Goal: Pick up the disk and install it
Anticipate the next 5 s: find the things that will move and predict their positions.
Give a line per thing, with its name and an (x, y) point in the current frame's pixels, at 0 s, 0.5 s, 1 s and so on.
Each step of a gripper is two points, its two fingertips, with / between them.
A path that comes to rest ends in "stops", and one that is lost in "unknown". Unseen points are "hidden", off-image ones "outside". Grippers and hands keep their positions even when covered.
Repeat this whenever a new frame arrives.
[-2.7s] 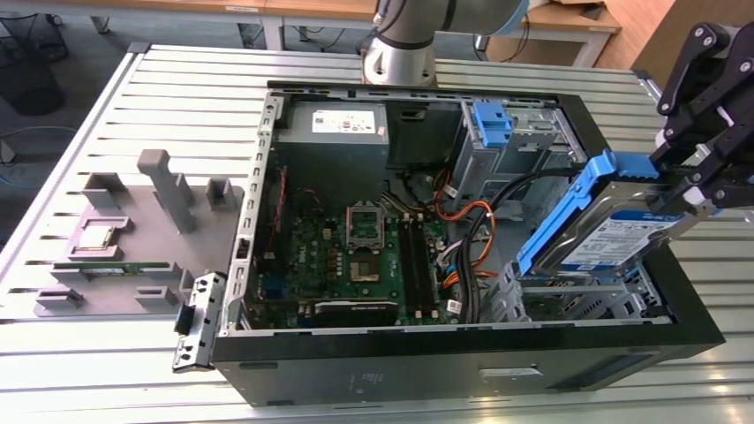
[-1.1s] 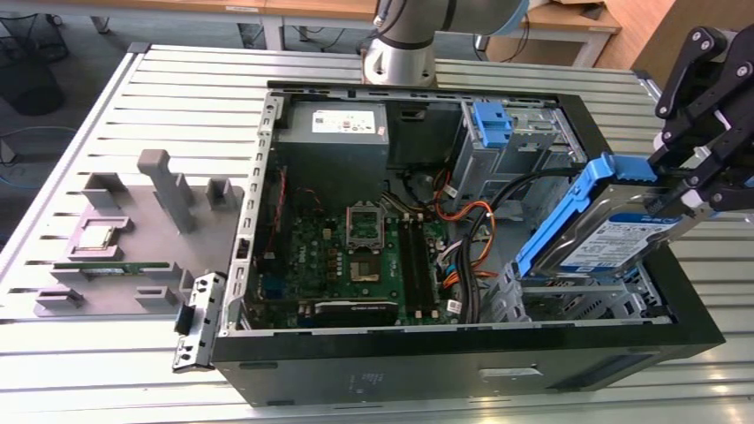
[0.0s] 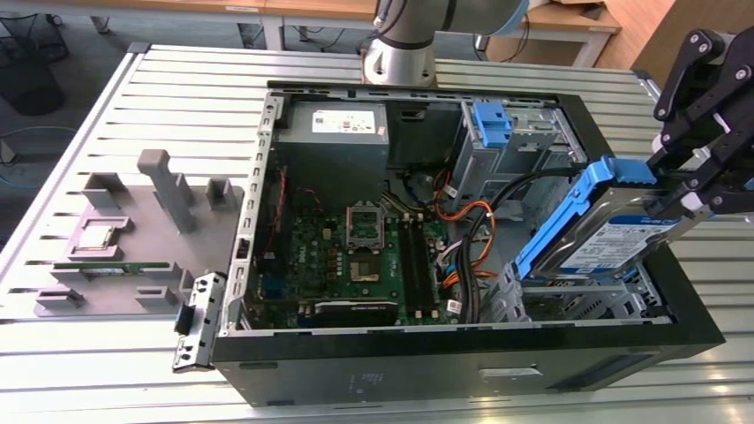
hard disk in blue caddy: (607, 228) (606, 229) (605, 230) (604, 231) (602, 233) (599, 237) (595, 241) (592, 245) (587, 249) (583, 253) (580, 257)
gripper: (647, 181)/(662, 209) (647, 182)/(661, 210) (646, 183)/(661, 211) (645, 184)/(660, 212) (643, 187)/(657, 214) (639, 191)/(654, 218) (635, 196)/(649, 223) (629, 203)/(642, 230) (623, 210)/(636, 237) (618, 217)/(630, 244) (613, 224)/(624, 250)

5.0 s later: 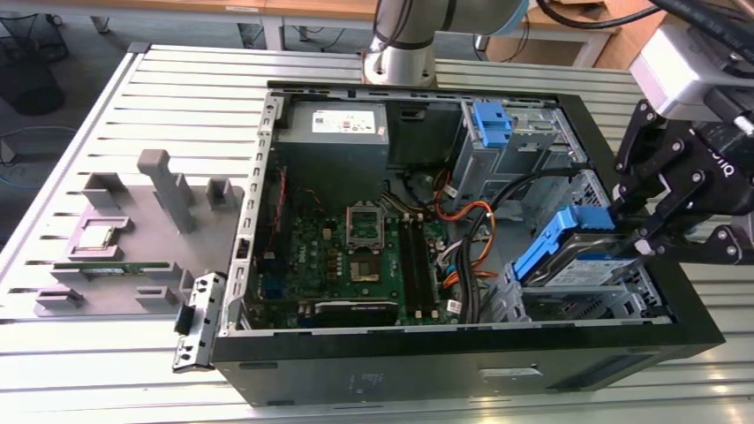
hard disk in blue caddy: (580, 257) (578, 258) (570, 267) (550, 288) stops
gripper: (613, 224)/(624, 250) (610, 228)/(621, 253) (610, 227)/(621, 254) (608, 224)/(623, 257) (607, 226)/(621, 260) (603, 231)/(617, 264) (599, 233)/(613, 266) (598, 232)/(612, 264) (597, 228)/(610, 261) stops

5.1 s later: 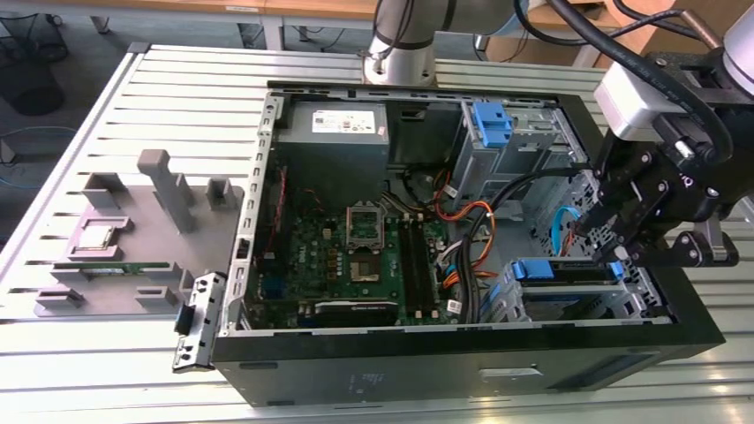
gripper: (594, 225)/(608, 256) (593, 223)/(606, 254) (591, 219)/(604, 250) (589, 215)/(601, 245) (585, 209)/(598, 239) (585, 208)/(597, 238) stops

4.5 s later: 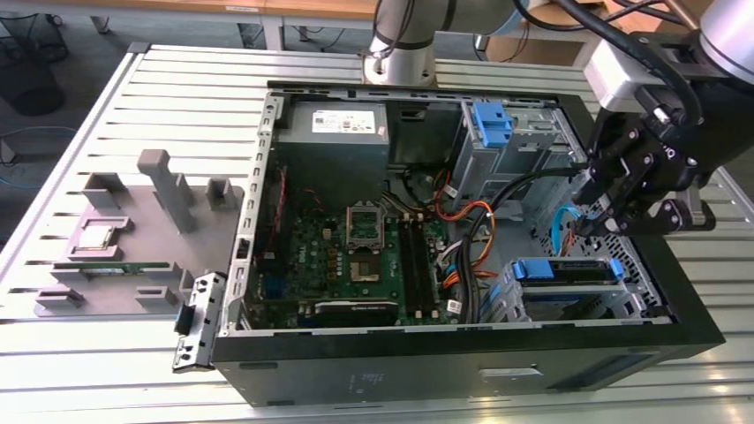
gripper: (587, 202)/(599, 231) (588, 204)/(600, 233) (587, 205)/(598, 233) (586, 203)/(598, 231) (586, 206)/(599, 233) (587, 207)/(599, 235) (587, 207)/(599, 235) (587, 207)/(599, 235) (589, 215)/(596, 228) stops

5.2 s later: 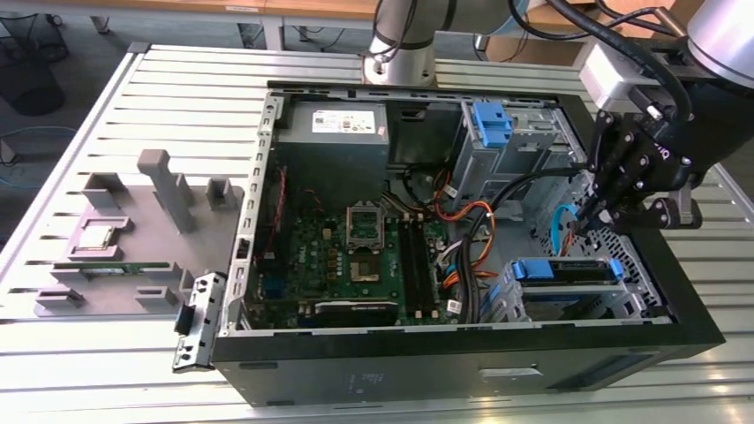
gripper: (591, 219)/(594, 224) (592, 220)/(594, 225) (592, 222)/(595, 227) (590, 227)/(593, 232) (590, 234)/(592, 240) (590, 241)/(593, 246) (593, 245)/(596, 251) stops

